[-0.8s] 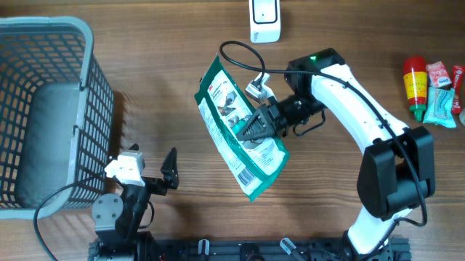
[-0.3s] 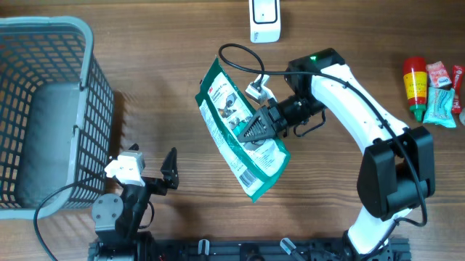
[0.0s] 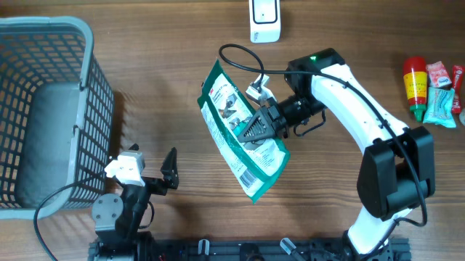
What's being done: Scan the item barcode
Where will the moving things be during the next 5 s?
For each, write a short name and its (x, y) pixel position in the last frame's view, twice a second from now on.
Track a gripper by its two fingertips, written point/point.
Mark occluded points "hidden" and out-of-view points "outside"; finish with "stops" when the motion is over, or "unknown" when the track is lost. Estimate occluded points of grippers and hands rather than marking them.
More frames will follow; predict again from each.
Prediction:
green 3M gloves packet: (242, 131) (245, 114) (251, 45) hidden hidden (291, 12) (398, 74) (398, 101) (384, 107) (377, 109) (377, 109)
robot's left gripper: (138, 145)/(174, 149) (140, 149)/(175, 152) (141, 151)/(176, 154) (141, 151)/(176, 154) (131, 135)/(172, 146) (139, 135)/(177, 146) stops
robot's right gripper: (240, 140)/(240, 140) (238, 137)/(238, 137) (241, 41)/(241, 40) (246, 0)/outside outside (261, 8)/(261, 7) (407, 88)/(410, 90) (414, 31)/(457, 49) (374, 82)/(418, 93) (373, 76)/(417, 84) (357, 129)/(401, 124)

